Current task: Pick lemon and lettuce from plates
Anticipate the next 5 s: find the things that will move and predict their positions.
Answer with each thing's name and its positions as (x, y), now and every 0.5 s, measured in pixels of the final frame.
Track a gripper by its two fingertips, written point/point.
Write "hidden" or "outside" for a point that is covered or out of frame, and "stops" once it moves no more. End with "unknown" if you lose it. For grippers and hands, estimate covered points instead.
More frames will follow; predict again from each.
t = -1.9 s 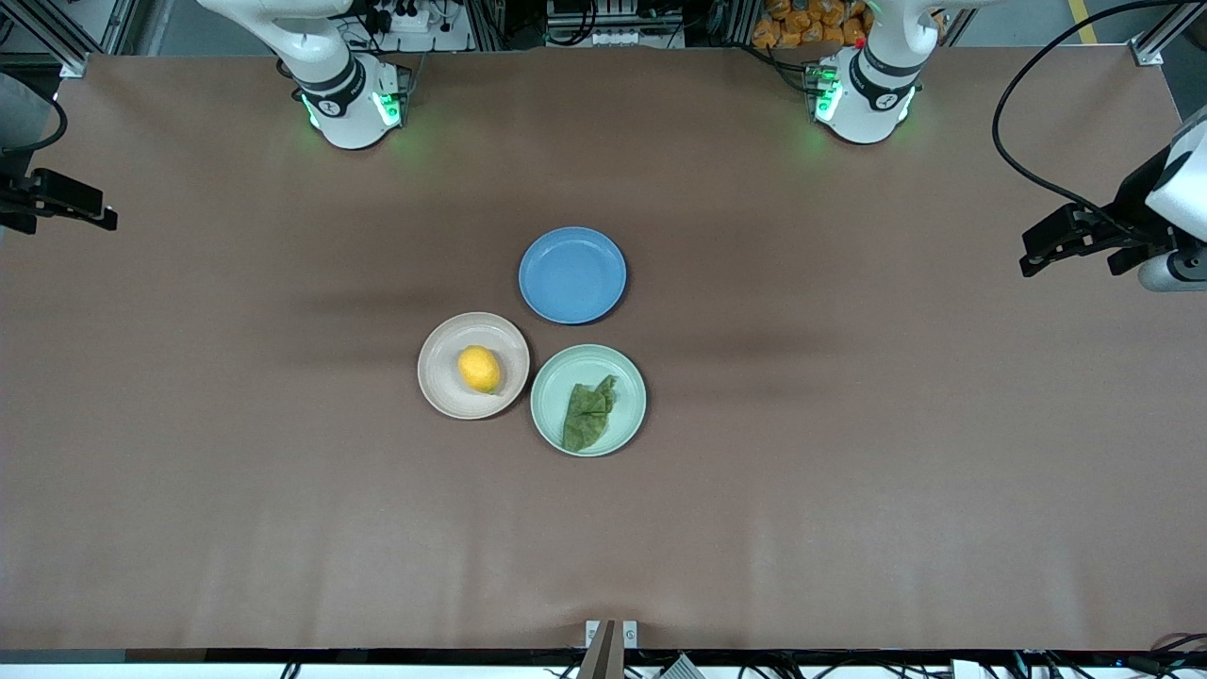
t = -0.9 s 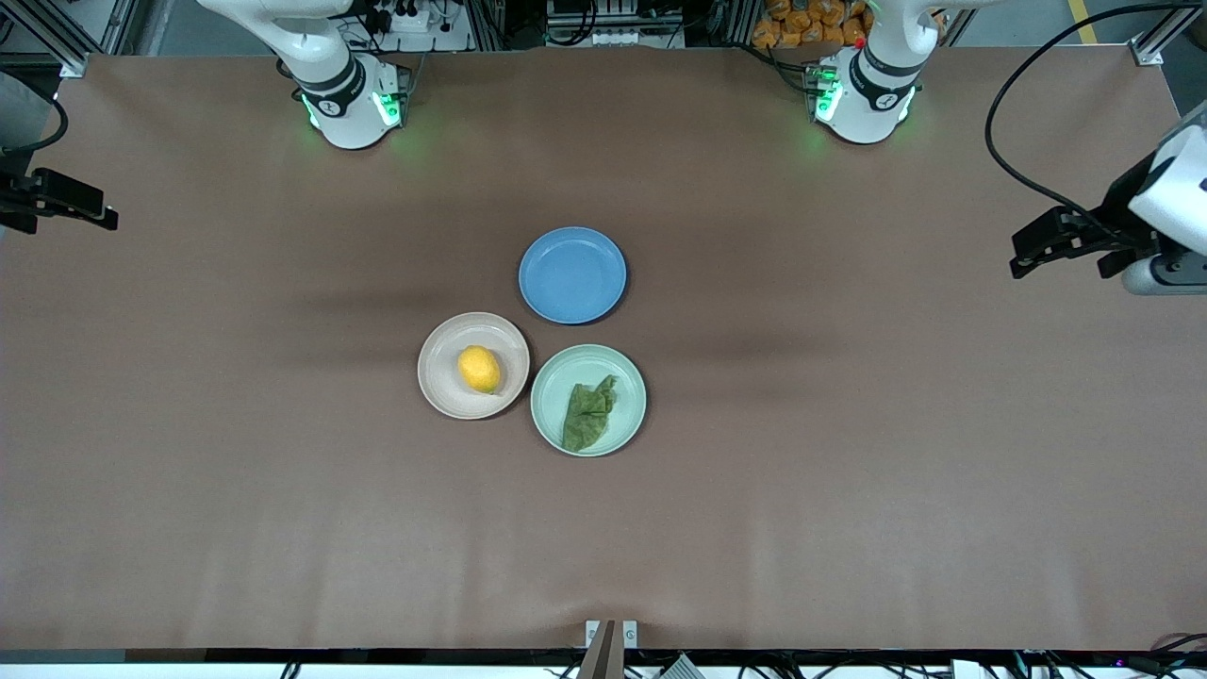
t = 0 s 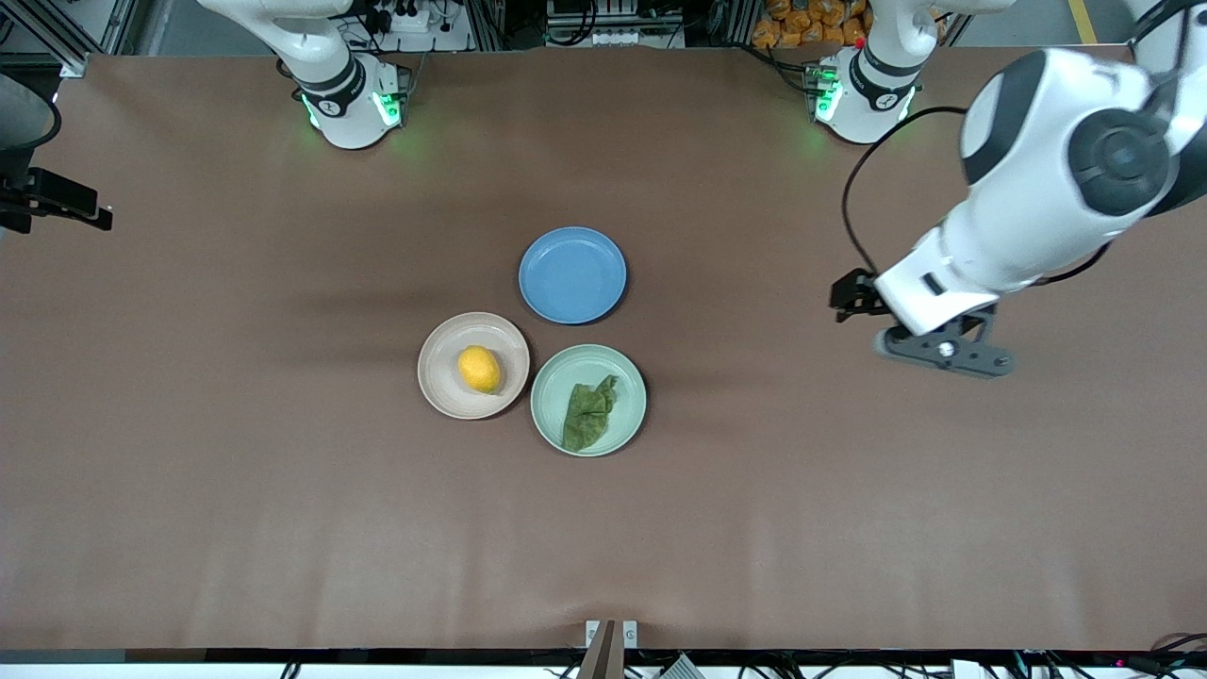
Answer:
green lettuce leaf: (588, 413) (588, 413) (588, 413) (588, 413) (588, 413) (588, 413) (587, 414) (584, 418) (581, 422) (592, 429) (635, 432)
robot's left gripper: (842, 317)/(912, 331) (774, 336)/(839, 356) (708, 376)/(767, 398) (627, 382)/(679, 408) (591, 377)/(641, 403) (566, 380)/(611, 407) (570, 387)/(613, 412) (576, 395)/(605, 412) (590, 409)/(591, 410) (600, 420)/(601, 421) (642, 417)/(644, 418)
robot's right gripper: (34, 226)/(109, 223) (32, 222)/(107, 219) (111, 252)/(172, 246) (199, 282)/(254, 274) (344, 304)/(396, 304) (395, 338)/(444, 340) (375, 345)/(423, 350) (363, 345)/(411, 351) (366, 345)/(414, 351) (402, 345)/(447, 353) (454, 343)/(501, 349)

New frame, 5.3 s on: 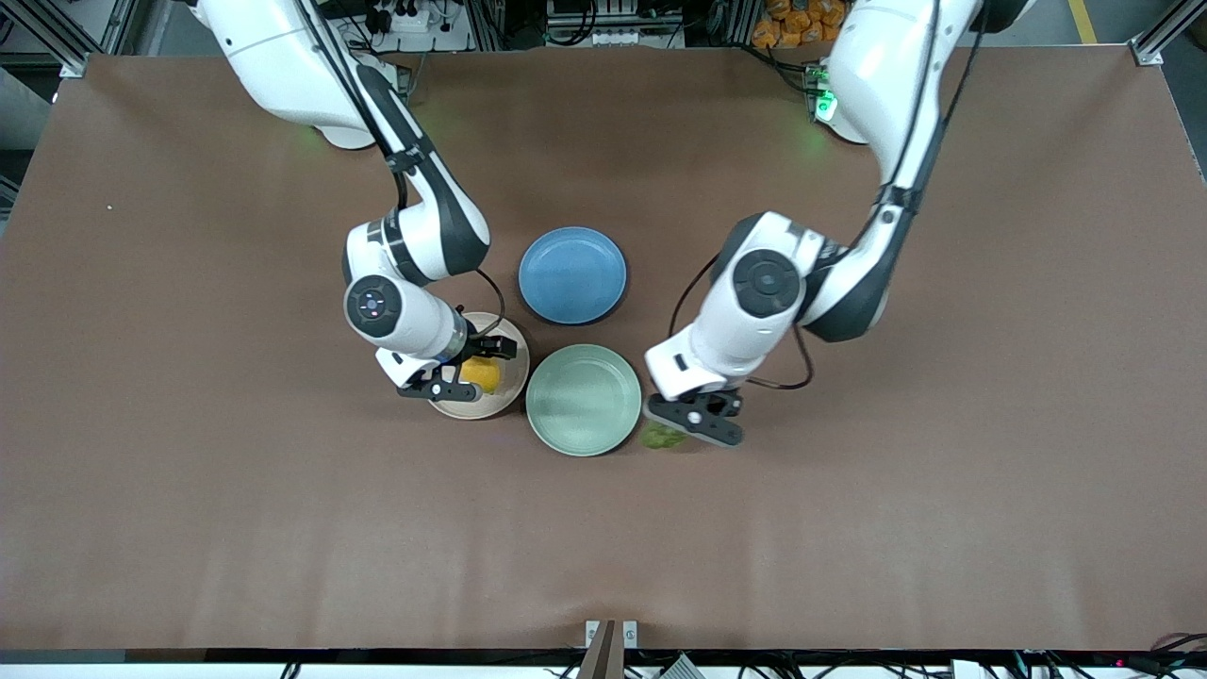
yellow lemon: (481, 372) (483, 372) (484, 373) (454, 388) (375, 398) (319, 408) (284, 421) (248, 435) (246, 406) (247, 373) (245, 343)
green lettuce leaf: (664, 430) (735, 414) (806, 397) stops
robot's left gripper: (679, 413)/(681, 413) (753, 402)/(757, 403) (829, 389)/(841, 391) (854, 389)/(871, 391) (857, 392)/(884, 395) (859, 396)/(921, 403) (904, 411)/(970, 415) (979, 391)/(1056, 392) (1065, 320)/(1155, 319) (1080, 255)/(1170, 253) (1072, 250)/(1160, 248)
robot's right gripper: (459, 351)/(507, 353) (466, 358)/(514, 356) (474, 362)/(508, 361) (447, 377)/(482, 378) (370, 381)/(406, 381) (234, 391)/(268, 382) (218, 391)/(252, 384) (211, 395)/(255, 387) stops

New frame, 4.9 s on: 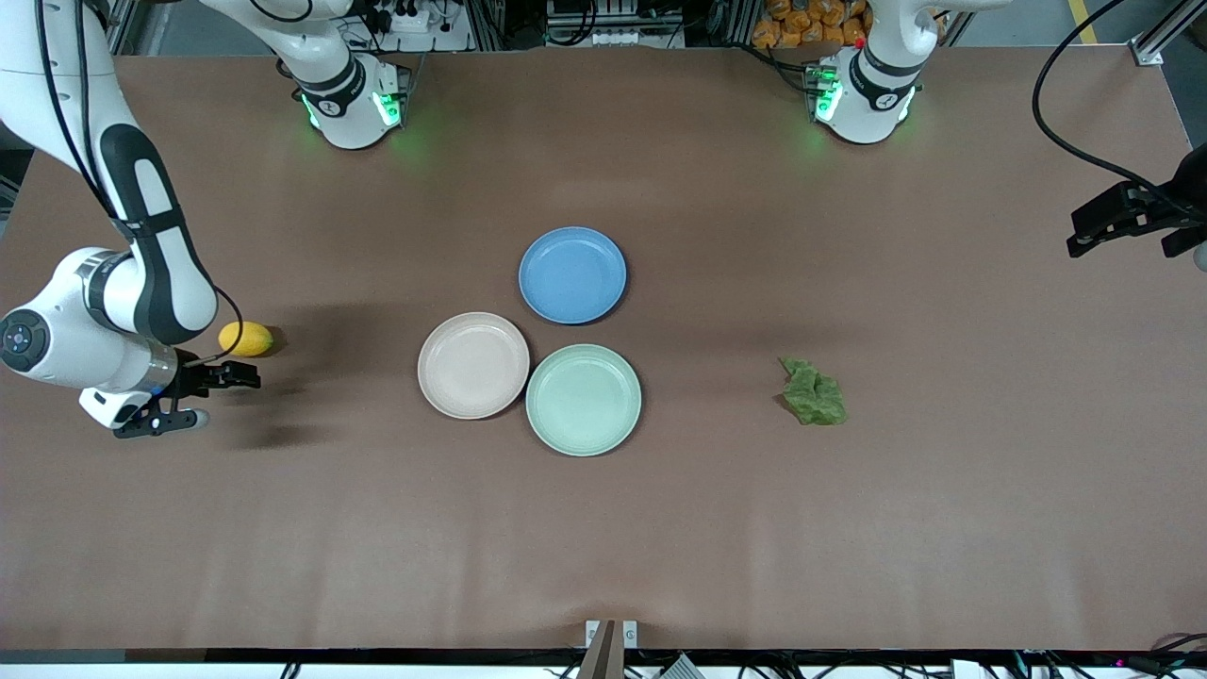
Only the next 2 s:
yellow lemon: (245, 339) (245, 357) stops
robot's left gripper: (1073, 251)/(1161, 249) (1060, 251)/(1147, 251) (1052, 264)/(1138, 263) (1046, 269)/(1132, 268) (1042, 273)/(1127, 271)
robot's right gripper: (207, 392)/(256, 383) (186, 393)/(237, 383) (106, 349)/(164, 341) (16, 246)/(85, 249) (41, 252)/(110, 254)

